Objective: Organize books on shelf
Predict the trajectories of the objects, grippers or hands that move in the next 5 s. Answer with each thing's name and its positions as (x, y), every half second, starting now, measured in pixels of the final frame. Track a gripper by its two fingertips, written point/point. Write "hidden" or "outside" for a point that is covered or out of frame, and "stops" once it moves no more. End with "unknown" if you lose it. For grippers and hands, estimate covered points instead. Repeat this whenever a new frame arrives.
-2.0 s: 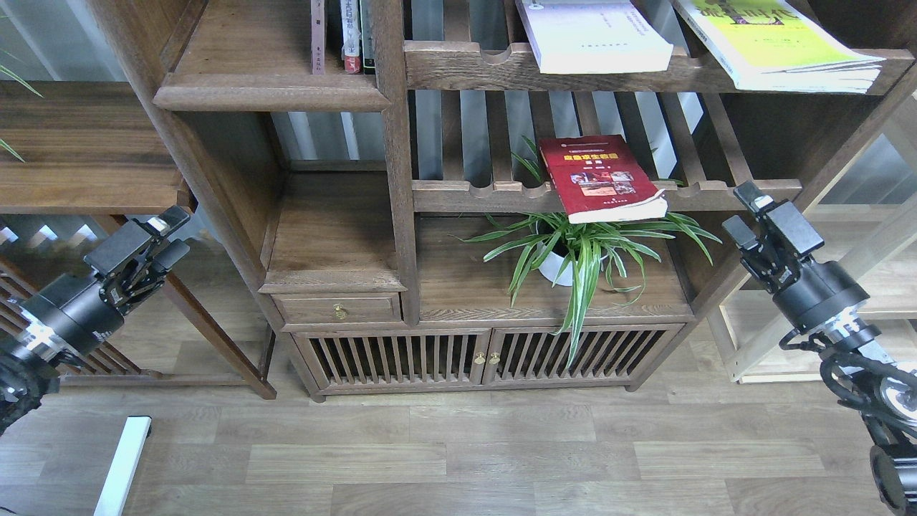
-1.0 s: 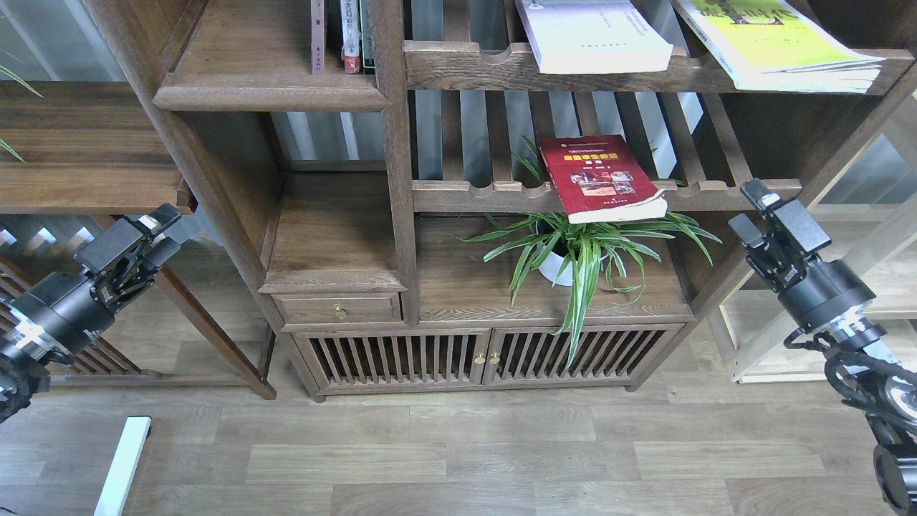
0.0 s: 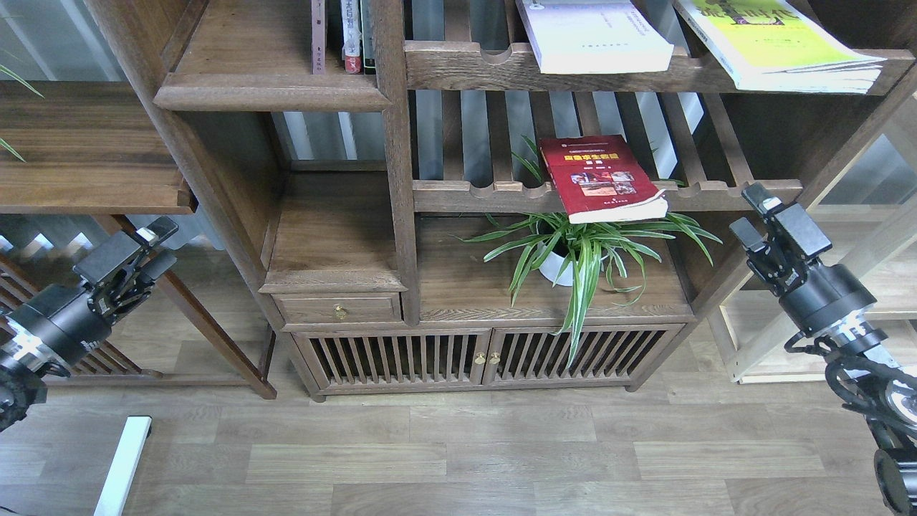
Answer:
robot's left gripper: (154, 216)/(209, 264) (155, 217)/(210, 265) (159, 221)/(215, 268) (167, 224)/(221, 270) (165, 240)/(218, 285) (170, 246)/(221, 290) (164, 249)/(215, 293) (157, 246)/(210, 290) (156, 248)/(209, 292) (157, 257)/(209, 300) (157, 257)/(209, 300)
robot's right gripper: (772, 189)/(708, 221) (771, 191)/(707, 223) (779, 195)/(714, 226) (778, 198)/(714, 229) (810, 171)/(741, 200) (845, 138)/(772, 165) (853, 70)/(779, 92) (822, 68)/(757, 84) (792, 44)/(745, 54) (797, 59)/(754, 65) (800, 58)/(768, 62)

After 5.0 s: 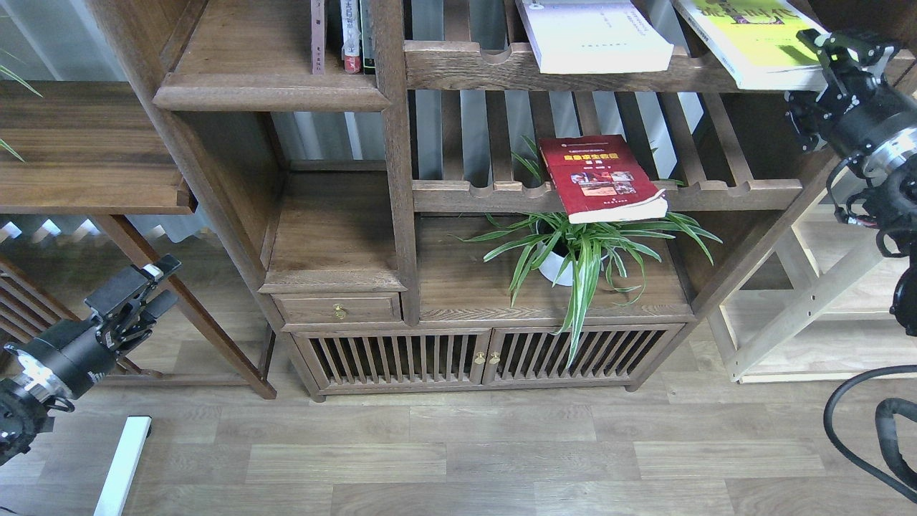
yellow-green paperback book: (771, 29) (771, 26) (771, 40) (771, 41) (774, 43) (767, 26) (763, 21) (773, 39) (800, 56) (828, 116) (836, 193)
robot's left gripper: (157, 257)/(209, 300) (160, 259)/(211, 301) (161, 259)/(213, 302) (164, 261)/(215, 304) (167, 262)/(218, 305) (168, 263)/(218, 306) (167, 263)/(218, 306) (167, 263)/(218, 306) (165, 249)/(217, 292) (199, 261)/(245, 305) (238, 269)/(278, 315)
robot's right gripper: (800, 59)/(767, 63) (802, 56)/(783, 58) (796, 93)/(776, 96) (793, 82)/(762, 88) (797, 96)/(738, 111) (793, 57)/(743, 70) (792, 40)/(777, 44) (787, 68)/(777, 71) (819, 88)/(808, 90) (843, 155)/(832, 157) (854, 227)/(844, 227)

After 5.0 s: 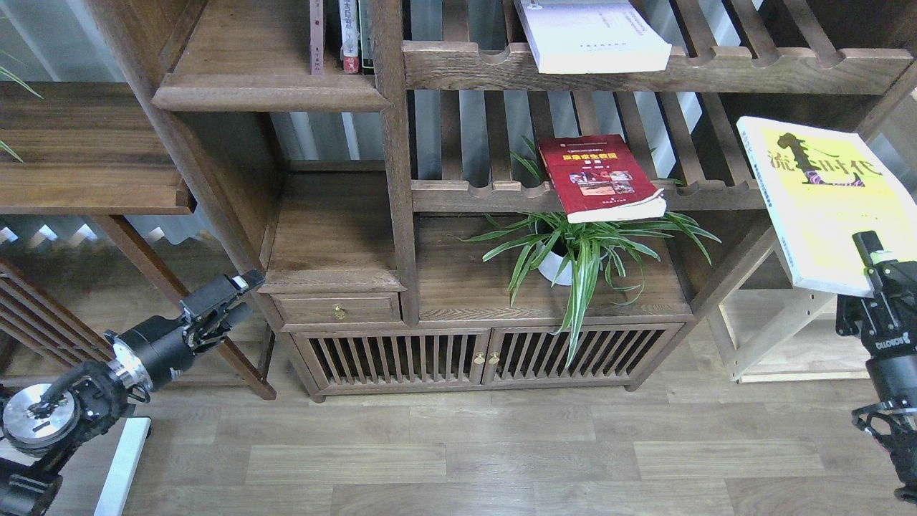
yellow-green paperback book: (837, 201) (774, 295) (603, 395) (525, 403) (446, 424) (424, 410) (413, 420) (414, 409) (414, 409) (405, 421) (397, 411)
robot's left gripper: (242, 271)/(281, 317) (318, 315)/(347, 369) (354, 352)/(381, 410) (370, 397)/(402, 457) (371, 401)/(405, 458) (386, 409)/(420, 455) (388, 396)/(421, 436) (386, 393)/(406, 415) (383, 393)/(400, 412) (360, 409)/(375, 425) (375, 416)/(385, 428)
robot's right gripper: (851, 234)/(841, 235) (792, 320)/(783, 322) (631, 409)/(624, 413) (545, 413)/(539, 418) (476, 438)/(469, 445) (453, 415)/(445, 423) (444, 428)/(436, 438) (445, 421)/(437, 430) (443, 423)/(435, 432) (428, 437)/(419, 448) (413, 444)/(405, 456)

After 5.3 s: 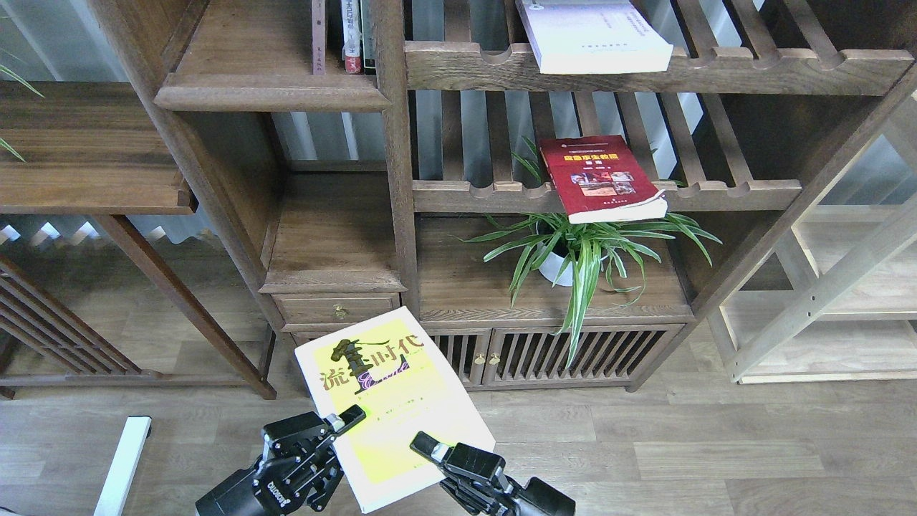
yellow-green paperback book: (393, 406) (396, 405) (369, 384) (308, 351) (229, 301) (196, 251) (199, 183) (202, 115) (128, 24) (104, 1) (118, 0)
robot's left gripper: (370, 410)/(378, 418) (372, 410)/(377, 415) (357, 398)/(360, 401) (291, 358)/(294, 361) (189, 295)/(191, 298) (162, 276)/(164, 279) (178, 250)/(178, 250) (178, 130)/(178, 130) (75, 23)/(75, 23) outside outside
robot's right gripper: (415, 436)/(407, 446) (412, 435)/(401, 450) (445, 418)/(419, 452) (512, 434)/(483, 463) (510, 440)/(481, 469) (509, 436)/(480, 466) (511, 422)/(482, 451) (520, 415)/(490, 442) stops

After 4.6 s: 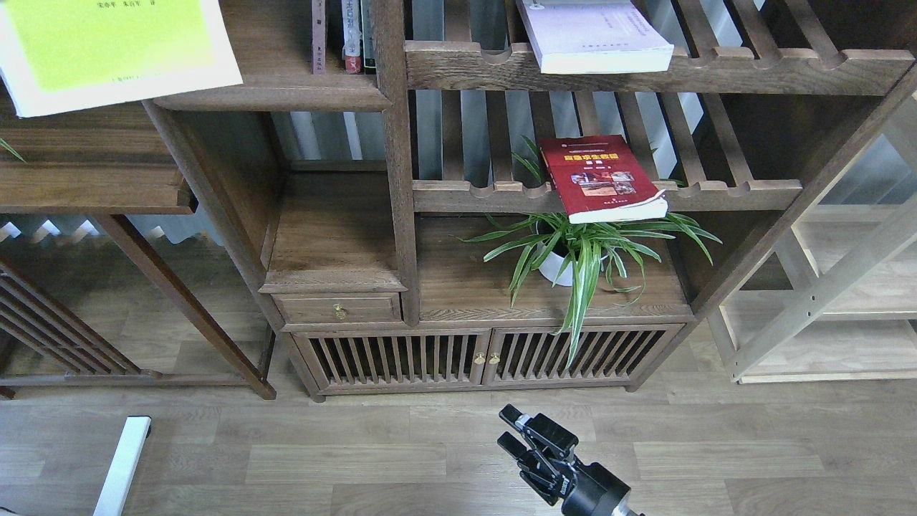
yellow-green paperback book: (103, 0) (124, 0) (145, 0) (144, 0) (179, 0) (238, 0) (233, 0) (231, 1) (265, 3) (262, 1) (248, 0)
robot's right gripper: (515, 412)/(485, 438) (519, 410)/(490, 436) (522, 404)/(492, 428) (525, 401)/(495, 425) (526, 406)/(495, 428) (526, 405)/(495, 427) (527, 405)/(497, 426) (528, 404)/(498, 424) (538, 397)/(507, 415) (555, 399)/(525, 415) (571, 394)/(541, 408)

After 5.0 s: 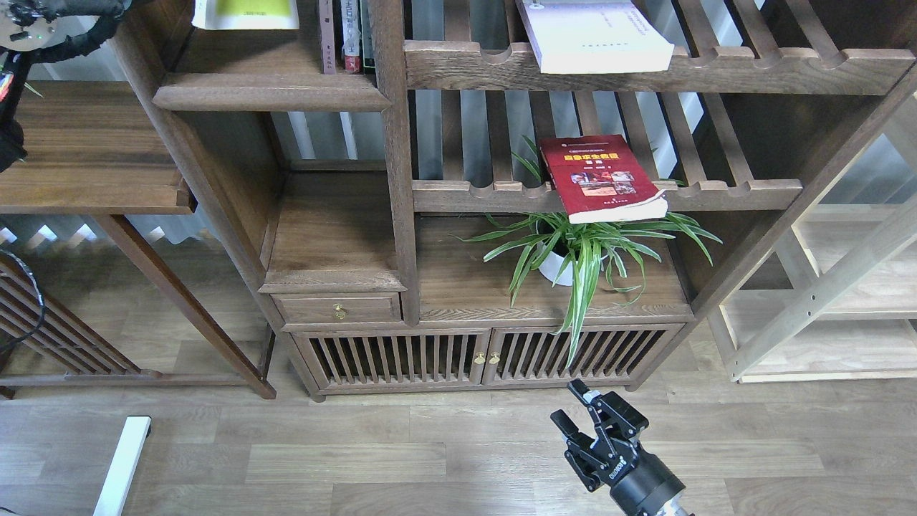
yellow-green paperback book: (248, 0) (244, 1) (258, 14) (261, 14) (268, 16) (297, 17) (247, 12) (249, 26) (241, 29) stops
robot's left gripper: outside outside outside outside outside/(249, 3) outside outside outside/(373, 3) outside/(393, 44) (308, 5)/(355, 89) (221, 117)/(287, 185)
robot's right gripper: (571, 394)/(541, 407) (576, 399)/(545, 412) (576, 409)/(546, 421) (578, 417)/(548, 430) (578, 417)/(547, 430) (576, 422)/(545, 435) (575, 422)/(544, 435) (577, 419)/(546, 432) (579, 415)/(547, 428) (566, 405)/(534, 419) (577, 387)/(537, 409)

